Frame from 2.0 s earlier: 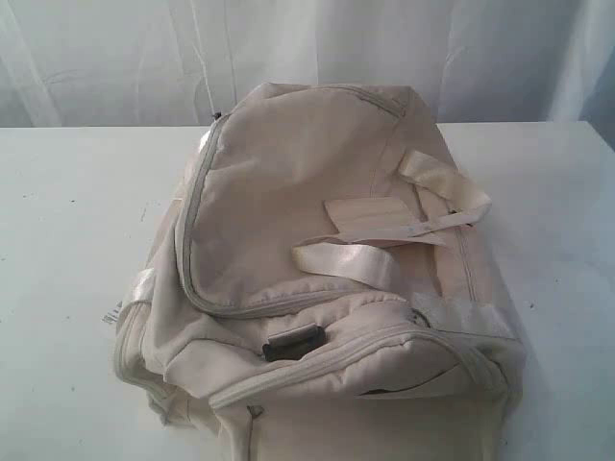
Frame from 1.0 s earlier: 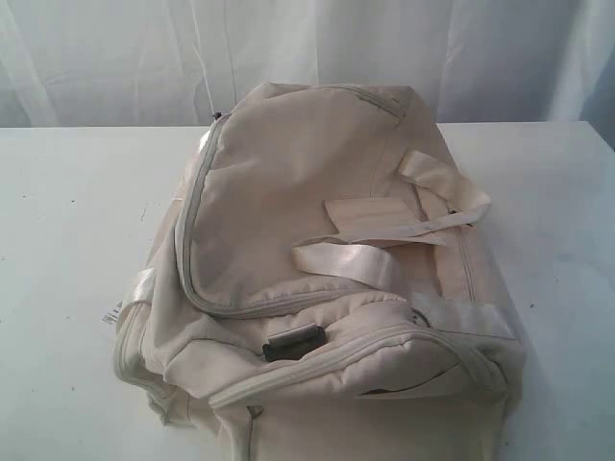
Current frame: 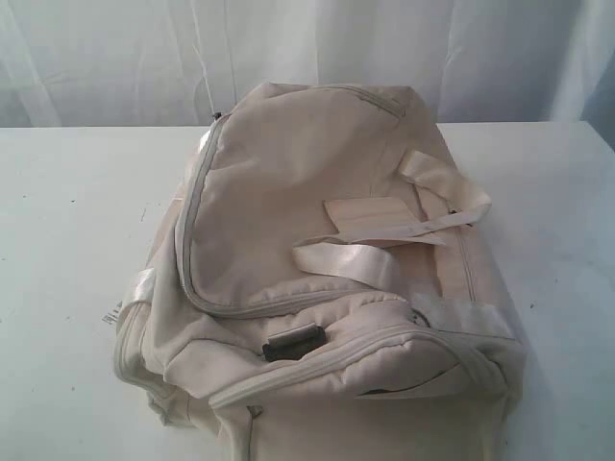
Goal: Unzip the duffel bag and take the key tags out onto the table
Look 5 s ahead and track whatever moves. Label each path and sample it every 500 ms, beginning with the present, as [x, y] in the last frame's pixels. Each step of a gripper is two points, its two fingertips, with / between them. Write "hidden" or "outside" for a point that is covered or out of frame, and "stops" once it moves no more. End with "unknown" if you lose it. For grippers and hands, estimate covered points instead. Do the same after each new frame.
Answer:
beige duffel bag: [325, 280] [325, 280] [325, 280] [325, 280] [325, 280] [325, 280] [325, 280] [325, 280] [325, 280] [324, 280] [312, 276]
robot's left gripper: outside outside outside outside outside [46, 256]/[79, 241] [80, 359]/[109, 344] [72, 322]/[98, 307] [56, 209]/[92, 191] [178, 333]/[218, 331] [192, 332]/[202, 335]

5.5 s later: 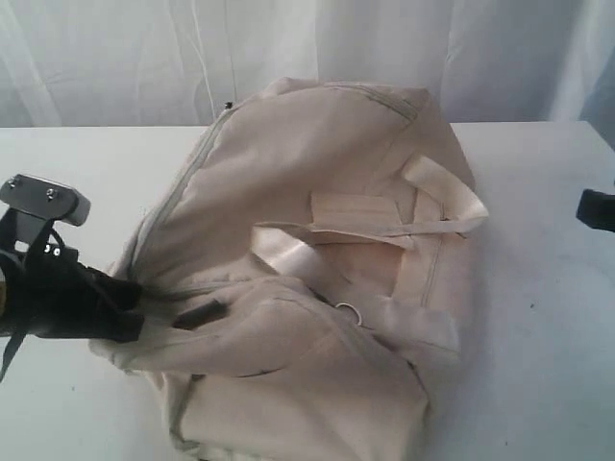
beige duffel bag: [302, 273] [284, 270] [280, 270] [280, 270] [279, 270] [273, 275] [267, 290] [263, 301] stops
robot's left gripper: [133, 297]/[145, 300] [81, 273]/[95, 276] [81, 273]/[95, 276] [81, 273]/[94, 276] [77, 268]/[90, 271] [60, 162]/[75, 166] [95, 136]/[108, 140] [81, 119]/[150, 123] [99, 212]/[162, 223] outside/[58, 184] [32, 293]/[89, 316]
robot's right gripper: outside [430, 89]/[512, 75] [340, 127]/[398, 90] [363, 115]/[373, 107] [398, 99]/[401, 96] [428, 124]/[432, 122] [431, 160]/[434, 157] [425, 155]/[428, 153] [439, 143]/[442, 141] stops

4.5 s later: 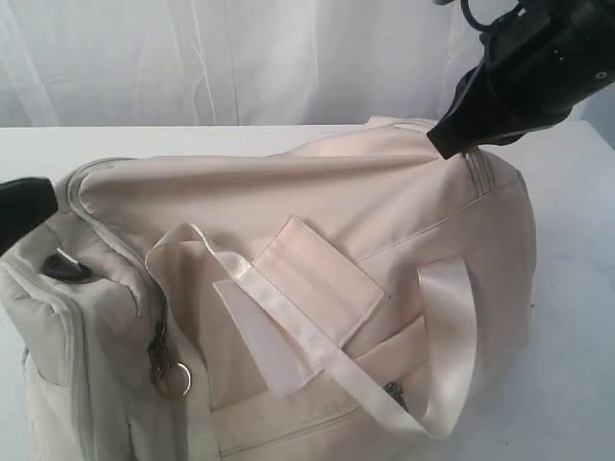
beige duffel bag: [263, 305] [263, 305] [263, 305] [263, 305] [263, 305] [263, 305] [260, 292] [258, 279] [250, 266] [244, 263] [237, 265]
robot's left gripper: outside/[56, 192] [34, 293]/[89, 317] [38, 316]/[84, 339] [55, 333]/[76, 340] [50, 330]/[61, 333] [50, 330]/[61, 333] [52, 320]/[63, 324] [4, 197]/[18, 203] outside outside outside
robot's right gripper: [439, 140]/[443, 137] [439, 139]/[443, 137] [438, 133]/[441, 130] [408, 57]/[430, 48] [383, 56]/[449, 22] [356, 136]/[413, 110] [380, 128]/[382, 127] [434, 99]/[435, 99] [472, 101]/[473, 101] [481, 85]/[487, 83] [464, 126]/[513, 113]

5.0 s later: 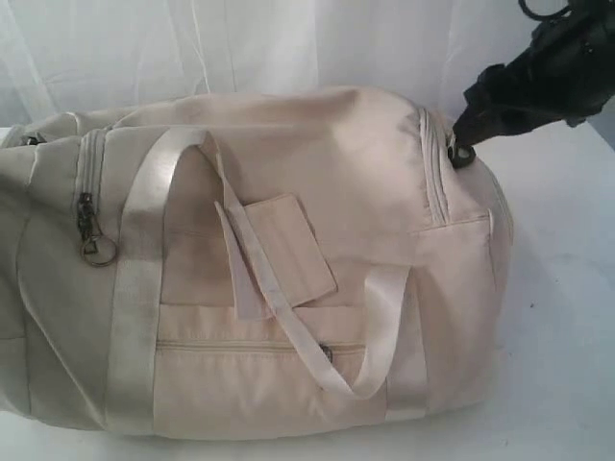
beige duffel bag: [236, 265] [238, 265] [242, 265] [246, 265] [243, 267] [229, 275] [224, 278] [223, 280] stops
robot's right gripper: [458, 134]/[507, 123] [431, 211]/[471, 198] [460, 191]/[462, 191] [526, 168]/[528, 168] [522, 133]/[523, 132] [431, 100]/[482, 82] [193, 211]/[221, 171] [91, 269]/[123, 218] [73, 268]/[97, 237] [80, 252]/[81, 250] [96, 143]/[98, 141]

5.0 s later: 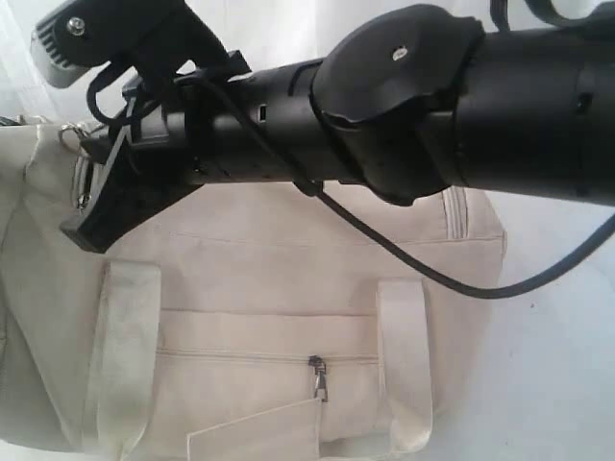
beige duffel bag: [223, 284] [231, 286] [228, 290] [227, 292] [227, 292] [226, 294] [224, 297] stops
robot's left gripper: outside outside outside outside/[33, 193] outside/[36, 208] outside/[34, 232] outside/[43, 225] [55, 249]/[64, 254] [59, 260]/[68, 265] [67, 263]/[76, 269] [66, 263]/[75, 268]
robot's right gripper: [95, 148]/[97, 147] [93, 104]/[95, 103] [86, 108]/[88, 106] [83, 117]/[84, 116] [84, 115]/[86, 114] [79, 122]/[81, 121] [71, 131]/[73, 129] [67, 135]/[68, 134] [90, 108]/[92, 107] [107, 96]/[109, 94] [122, 81]/[124, 80]

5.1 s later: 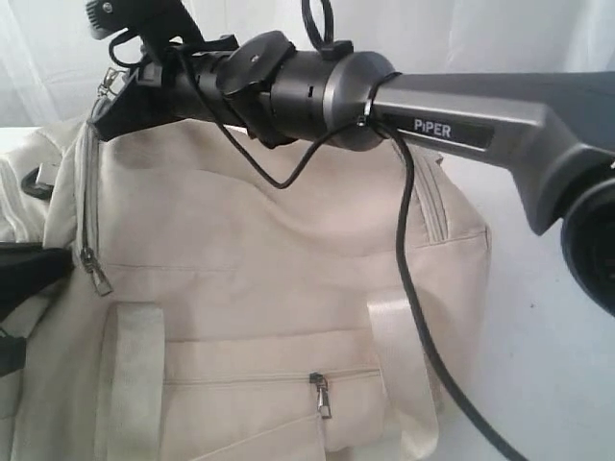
robot's left gripper: [66, 263]/[75, 268] [69, 266]/[77, 271] [86, 233]/[93, 237] [22, 154]/[72, 173] [89, 115]/[130, 127] [123, 144]/[156, 161] [129, 153]/[134, 156] [105, 128]/[111, 132] stops
robot's right gripper: [135, 80]/[137, 79] [180, 91]/[181, 90] [231, 133]/[232, 132] [233, 122]/[233, 121] [214, 121]/[215, 120] [201, 105]/[202, 104] [216, 71]/[217, 71] [223, 118]/[233, 108] [154, 174]/[167, 137] [135, 157]/[144, 127] [147, 158]/[156, 130]

